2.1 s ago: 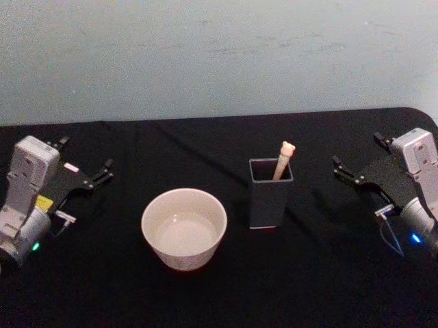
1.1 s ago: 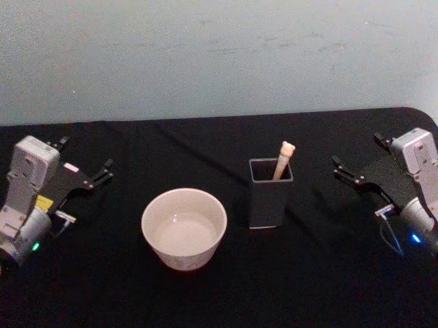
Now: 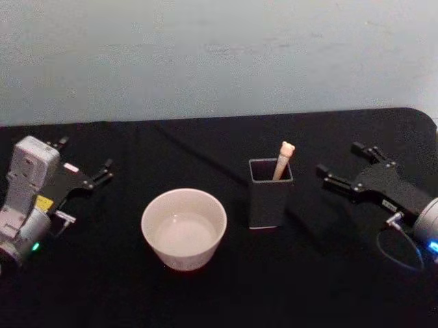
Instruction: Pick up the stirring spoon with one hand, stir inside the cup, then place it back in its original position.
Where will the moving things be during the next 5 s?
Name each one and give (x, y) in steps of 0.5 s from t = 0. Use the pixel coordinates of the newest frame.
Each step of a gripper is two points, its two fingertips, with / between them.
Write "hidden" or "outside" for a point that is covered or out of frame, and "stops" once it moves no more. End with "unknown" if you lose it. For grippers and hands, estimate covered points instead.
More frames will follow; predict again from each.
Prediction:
metal spoon with beige bear handle: (276, 178) (276, 178) (276, 178) (276, 178) (276, 178) (277, 178) (278, 178) (279, 178) (280, 167) (282, 128) (259, 113)
robot's right gripper: (323, 167)/(357, 146) (292, 170)/(323, 148) (273, 162)/(302, 143) (270, 158)/(300, 140) (270, 158)/(301, 140) (275, 154)/(294, 143) (283, 151)/(290, 147) (282, 152)/(289, 148) (286, 135)/(293, 131) (301, 86)/(308, 81) (276, 74)/(283, 69)

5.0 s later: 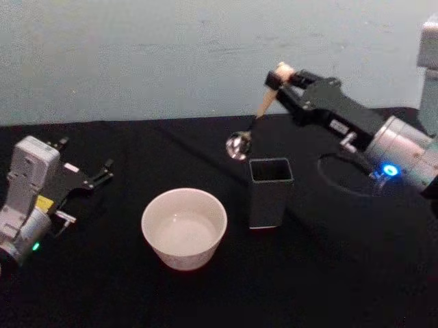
metal spoon with beige bear handle: (259, 113) (227, 162) (209, 187) (189, 200) (193, 190) (197, 179) (202, 206) (185, 216) (178, 198) (200, 202) (190, 217)
robot's right gripper: (276, 74)/(283, 69) (231, 129)/(237, 122) (210, 155)/(216, 148) (186, 170)/(192, 162) (168, 161)/(174, 153) (186, 146)/(192, 139) (202, 174)/(208, 167) (180, 191)/(186, 183) (173, 169)/(180, 162) (196, 171)/(202, 164) (185, 190)/(191, 182)

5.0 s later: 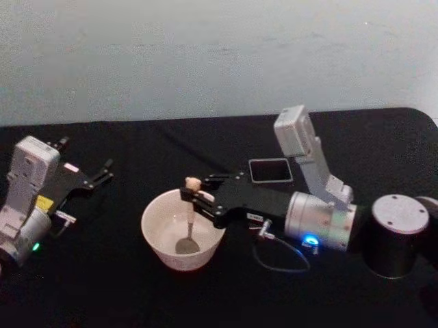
metal spoon with beige bear handle: (190, 217) (192, 215) (195, 212) (197, 209) (181, 211) (184, 191) (198, 196) (200, 183) (225, 149) (271, 111) (294, 120)
robot's right gripper: (185, 190)/(191, 182) (171, 175)/(177, 168) (187, 167)/(193, 160) (198, 182)/(204, 175) (183, 184)/(188, 176) (184, 164)/(190, 157) (199, 169)/(205, 162) (202, 154)/(208, 148) (238, 111)/(245, 107) (290, 76)/(297, 73) (310, 86)/(317, 82)

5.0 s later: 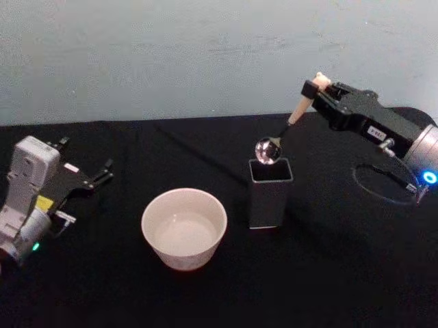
metal spoon with beige bear handle: (294, 120) (287, 139) (281, 158) (277, 175) (276, 181) stops
robot's right gripper: (310, 86)/(317, 82) (301, 107)/(308, 103) (290, 129)/(296, 126) (285, 149)/(292, 145) (283, 158)/(290, 154) (283, 157)/(290, 154) (277, 159)/(295, 151) (272, 159)/(303, 145) (308, 104)/(347, 97) (317, 160)/(358, 151) (315, 170)/(355, 159)

